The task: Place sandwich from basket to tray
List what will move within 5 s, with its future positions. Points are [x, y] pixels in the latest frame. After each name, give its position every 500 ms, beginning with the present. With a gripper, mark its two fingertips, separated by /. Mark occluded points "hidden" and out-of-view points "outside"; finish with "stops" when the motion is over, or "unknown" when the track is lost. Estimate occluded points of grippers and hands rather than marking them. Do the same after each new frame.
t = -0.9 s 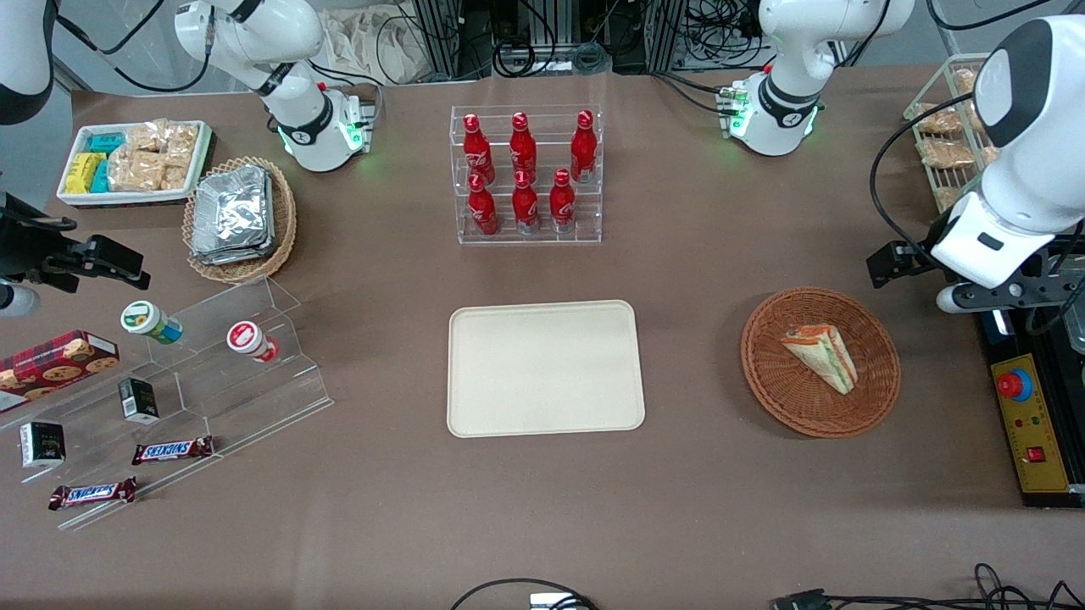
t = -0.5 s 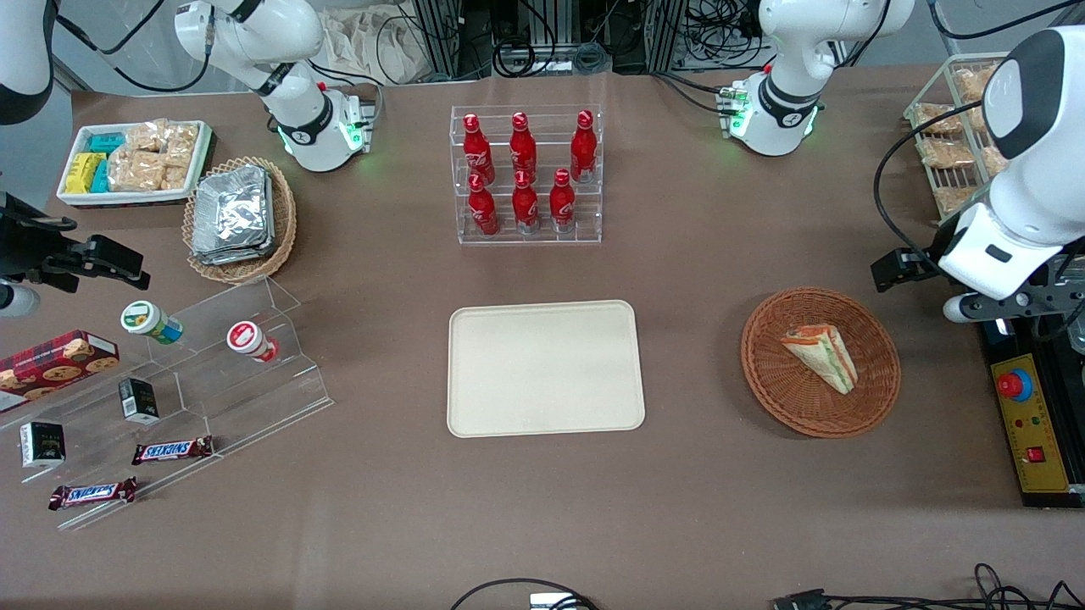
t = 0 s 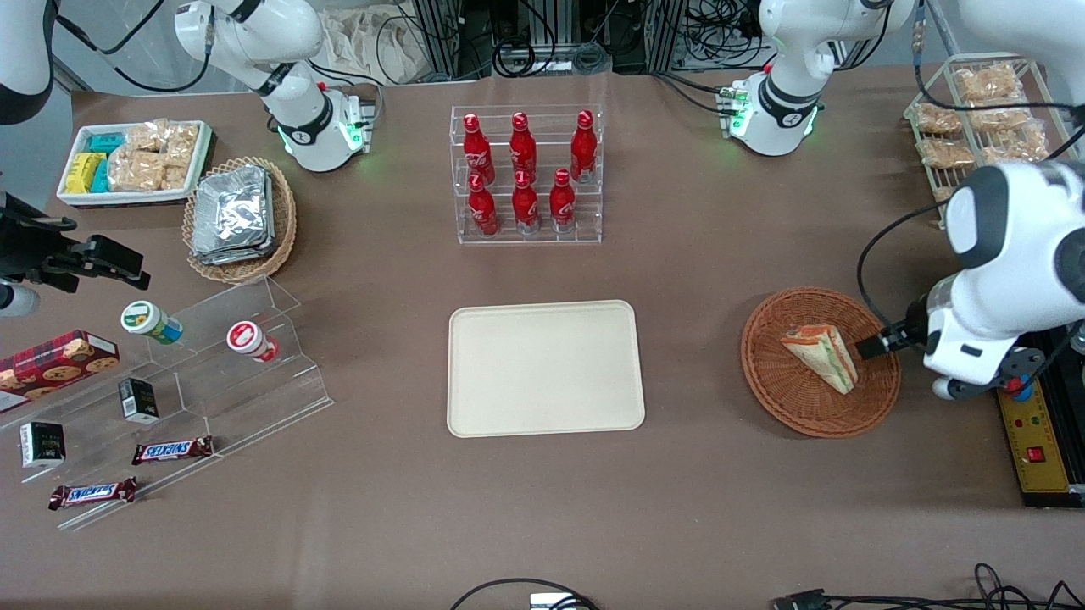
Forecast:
wrapped triangular sandwich: [822, 356] [822, 356] [822, 356] [826, 356] [812, 355] [744, 349] [681, 342] hidden hidden hidden [597, 356]
gripper: [864, 348]/[916, 327] [834, 374]/[867, 340] [824, 368]/[852, 334] [818, 360]/[831, 345] [850, 350]/[859, 344] [830, 334]/[841, 332] [671, 313]/[682, 313] [619, 347]/[628, 347] [594, 341]/[603, 341] [592, 345]/[619, 347] [591, 348]/[639, 350]

